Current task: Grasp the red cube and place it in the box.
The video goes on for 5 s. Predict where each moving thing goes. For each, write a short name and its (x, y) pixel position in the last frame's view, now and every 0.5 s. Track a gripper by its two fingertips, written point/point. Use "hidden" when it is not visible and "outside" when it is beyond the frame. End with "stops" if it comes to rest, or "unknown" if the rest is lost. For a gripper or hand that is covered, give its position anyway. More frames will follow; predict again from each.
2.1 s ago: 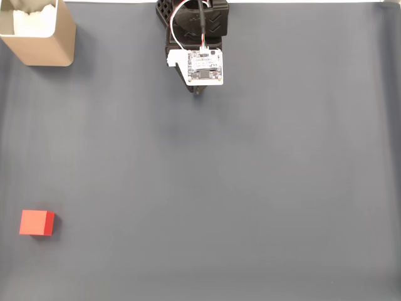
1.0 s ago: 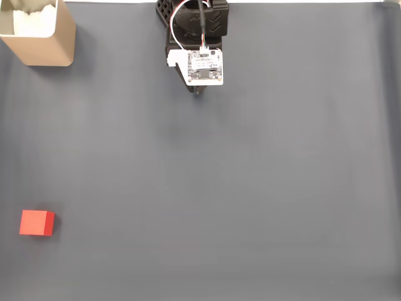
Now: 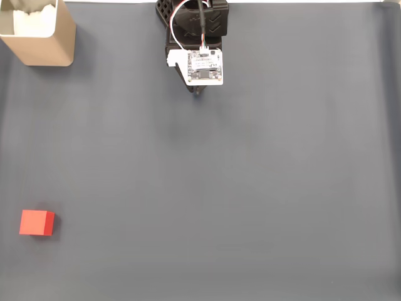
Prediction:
black robot gripper: (192, 92)/(198, 94) (192, 92)/(198, 94) (192, 98)/(198, 100) (184, 111)/(191, 113) (165, 119)/(173, 122) (129, 122)/(136, 126) (97, 131)/(104, 136) (74, 156)/(86, 165) (54, 186)/(72, 199) (31, 196)/(60, 216) (8, 199)/(42, 228)

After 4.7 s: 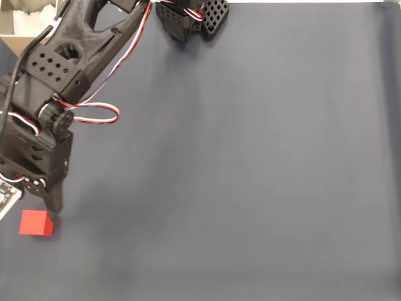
black robot gripper: (21, 199)/(53, 220) (0, 199)/(34, 233) (7, 199)/(45, 231) (14, 199)/(56, 229) (14, 213)/(61, 242) (16, 220)/(63, 249) (15, 220)/(60, 250) (10, 220)/(55, 250) (11, 220)/(56, 249) (16, 219)/(60, 248) (21, 215)/(66, 244)

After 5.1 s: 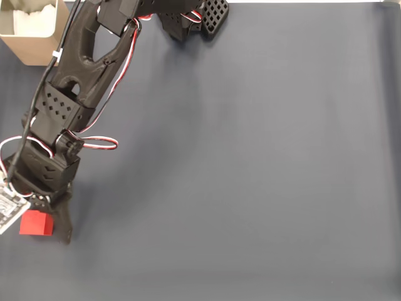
red cube: (37, 223) (39, 225) (41, 227) (43, 229) (43, 230) (42, 231) (41, 230) (40, 228) (39, 215) (28, 167) (18, 104)
black robot gripper: (22, 214)/(67, 243) (24, 215)/(71, 244) (27, 217)/(75, 244) (29, 218)/(78, 246) (27, 222)/(76, 250) (26, 224)/(73, 254) (26, 224)/(60, 248) (25, 223)/(51, 243) (25, 210)/(50, 229) (10, 158)/(34, 183) (2, 92)/(18, 119)

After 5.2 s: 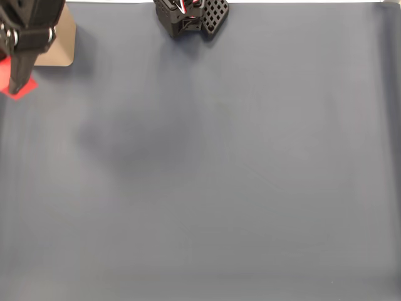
red cube: (14, 78) (8, 49) (2, 31) (14, 19) (17, 8) (16, 4) (15, 4) (11, 3) (16, 9) (43, 33) (42, 32)
black robot gripper: (0, 66)/(13, 93) (0, 35)/(4, 62) (0, 13)/(0, 39) (2, 2)/(3, 28) (5, 0)/(4, 13) (5, 0)/(3, 9) (3, 0)/(2, 8) (0, 0)/(0, 6) (0, 0)/(2, 7) (0, 0)/(10, 17) (1, 0)/(16, 29)

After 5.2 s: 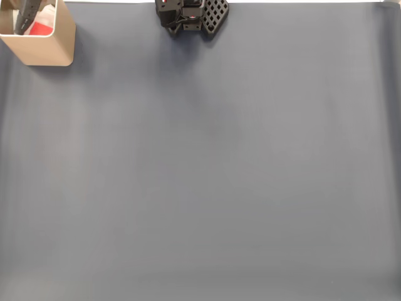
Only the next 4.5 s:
black robot gripper: (1, 0)/(19, 33) outside outside (14, 29)/(16, 39) (84, 69)/(88, 76) (154, 110)/(160, 113) (196, 129)/(203, 130) (194, 118)/(201, 119) (192, 102)/(198, 104) (191, 93)/(197, 95)

